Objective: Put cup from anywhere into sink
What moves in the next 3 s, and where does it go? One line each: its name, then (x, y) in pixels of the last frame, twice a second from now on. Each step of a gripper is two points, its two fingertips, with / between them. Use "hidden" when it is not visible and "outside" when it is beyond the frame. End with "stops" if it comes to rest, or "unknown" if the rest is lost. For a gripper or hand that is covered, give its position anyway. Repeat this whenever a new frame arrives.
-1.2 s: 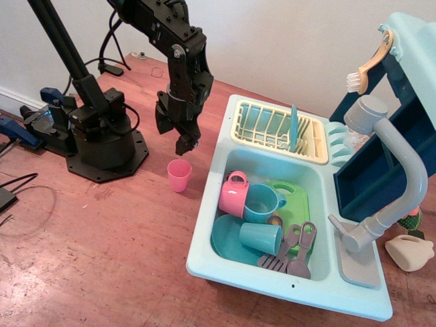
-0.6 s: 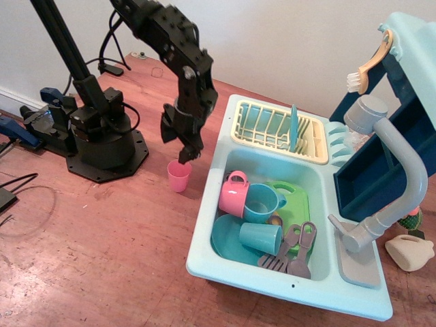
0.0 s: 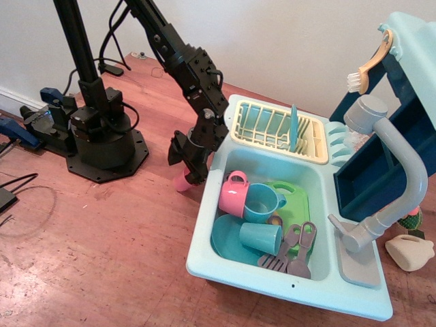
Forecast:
pink plastic cup: (187, 178) (187, 183) (180, 175) (182, 120) (231, 136) (275, 172) (269, 196)
black robot gripper: (170, 164)/(190, 183) (173, 175)/(186, 186) (168, 172)/(176, 175) (170, 116)/(177, 118) (218, 130)/(227, 133) (261, 153)/(275, 161) (257, 124)/(274, 147)

